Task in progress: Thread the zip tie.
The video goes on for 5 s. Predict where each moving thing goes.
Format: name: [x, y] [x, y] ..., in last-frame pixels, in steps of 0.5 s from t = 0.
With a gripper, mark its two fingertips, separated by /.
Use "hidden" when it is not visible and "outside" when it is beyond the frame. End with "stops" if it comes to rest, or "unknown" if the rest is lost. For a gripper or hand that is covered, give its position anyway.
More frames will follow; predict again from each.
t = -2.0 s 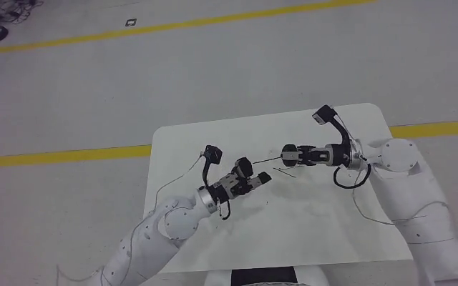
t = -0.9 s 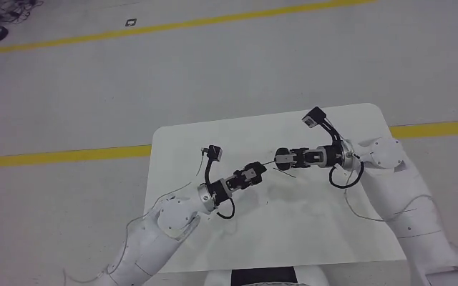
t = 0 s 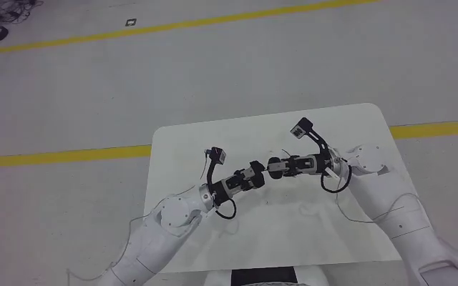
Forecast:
black zip tie: [258, 172] [258, 173] [258, 174] [258, 174] [258, 174] [258, 175] [257, 175] [255, 177] [252, 179] [249, 175] [241, 177]
left gripper: [260, 165]/[263, 178] [263, 169]/[265, 175] [265, 172]/[267, 174] [265, 172]/[267, 174] [266, 172]/[268, 174] [267, 173]/[268, 175] [266, 173]/[268, 175] [264, 172]/[266, 174] [261, 174]/[263, 176] [257, 170]/[259, 171] [248, 171]/[249, 173]
right gripper: [268, 167]/[268, 169] [269, 169]/[270, 171] [269, 169]/[270, 171] [269, 169]/[270, 171] [270, 168]/[270, 170] [269, 169]/[270, 171] [268, 170]/[269, 171] [274, 164]/[272, 169] [289, 149]/[285, 161] [285, 151]/[288, 162] [279, 164]/[291, 163]

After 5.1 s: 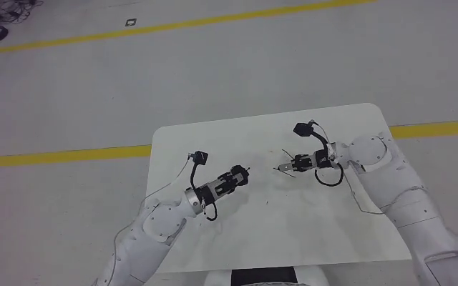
black zip tie: [284, 172] [284, 172] [284, 172] [284, 172] [284, 172] [284, 172] [284, 172] [284, 172] [284, 169] [284, 166] [285, 154]
right gripper: [278, 168]/[292, 164] [276, 175]/[292, 156] [272, 181]/[287, 155] [274, 179]/[288, 155] [274, 177]/[285, 157] [281, 172]/[286, 159] [282, 170]/[285, 159] [281, 170]/[285, 160] [281, 168]/[283, 161] [281, 165]/[282, 161] [283, 152]/[284, 150]

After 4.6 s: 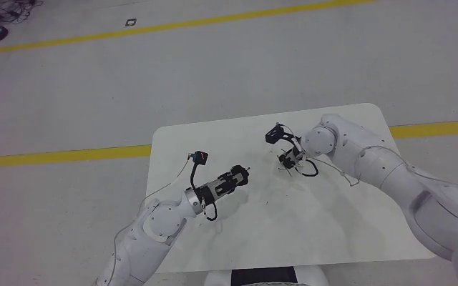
black zip tie: [238, 177] [238, 177] [238, 177] [239, 175] [240, 172] [243, 169] [241, 168] stops
black zip tie: [284, 166] [285, 151] [286, 137] [281, 134] [271, 130] [263, 140] [260, 140] [257, 141] [254, 145] stops
left gripper: [245, 172]/[247, 173] [245, 172]/[247, 173] [245, 172]/[247, 173] [246, 169]/[247, 171] [246, 165]/[248, 167] [250, 162]/[252, 163] [248, 160]/[250, 162] stops
right gripper: [281, 164]/[282, 162] [283, 149]/[284, 147] [286, 134]/[287, 132] [280, 132]/[282, 130] [270, 128]/[273, 126] [262, 138]/[264, 136] [258, 139]/[260, 137] [255, 139]/[258, 137] [252, 142]/[254, 140] stops

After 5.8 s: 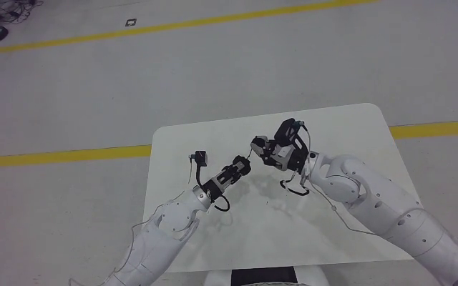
black zip tie: [239, 167] [239, 167] [239, 167] [239, 167] [241, 166] [241, 165] [242, 163] [242, 161] [239, 157] [235, 153] [233, 152]
black zip tie: [253, 147] [253, 147] [253, 147] [252, 149] [251, 152] [251, 151] [252, 149] [253, 146] [249, 140] [242, 135] [239, 134]
left gripper: [245, 159]/[248, 161] [245, 159]/[248, 161] [245, 159]/[248, 161] [246, 159]/[248, 161] [247, 158]/[249, 159] [248, 158]/[250, 159] [248, 156]/[250, 157] [248, 153]/[250, 155] [244, 149]/[247, 151] [239, 145]/[242, 147] [237, 144]/[240, 147]
right gripper: [251, 144]/[253, 142] [251, 144]/[253, 142] [251, 144]/[254, 142] [250, 146]/[252, 144] [250, 148]/[252, 146] [250, 148]/[254, 144] [254, 147]/[266, 133] [258, 145]/[278, 122] [262, 147]/[287, 119] [261, 151]/[288, 119] [256, 155]/[281, 121]

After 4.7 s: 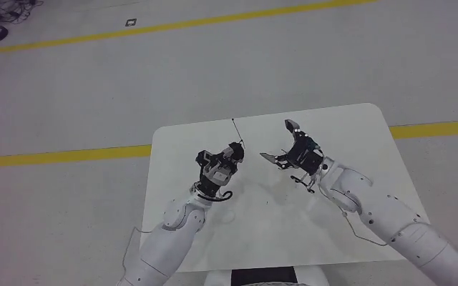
right gripper: [260, 154]/[286, 120] [252, 156]/[276, 122] [243, 158]/[266, 123] [243, 157]/[265, 122] [243, 153]/[256, 126] [243, 147]/[247, 131] [243, 148]/[247, 133] [243, 147]/[245, 136] [242, 144]/[243, 139] [243, 143]/[243, 141] [244, 145]/[244, 144]

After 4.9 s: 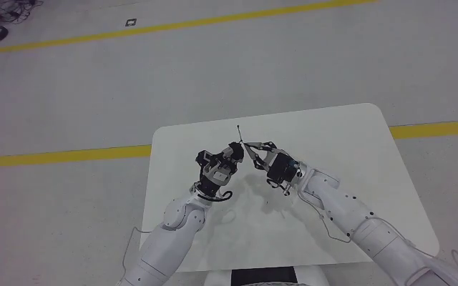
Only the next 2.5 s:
black zip tie: [241, 139] [245, 147] [246, 152] [248, 148] stops
right gripper: [244, 144]/[244, 143] [245, 147]/[245, 146] [244, 151]/[245, 149] [247, 148]/[248, 147] [266, 143]/[291, 119] [284, 136]/[311, 114]

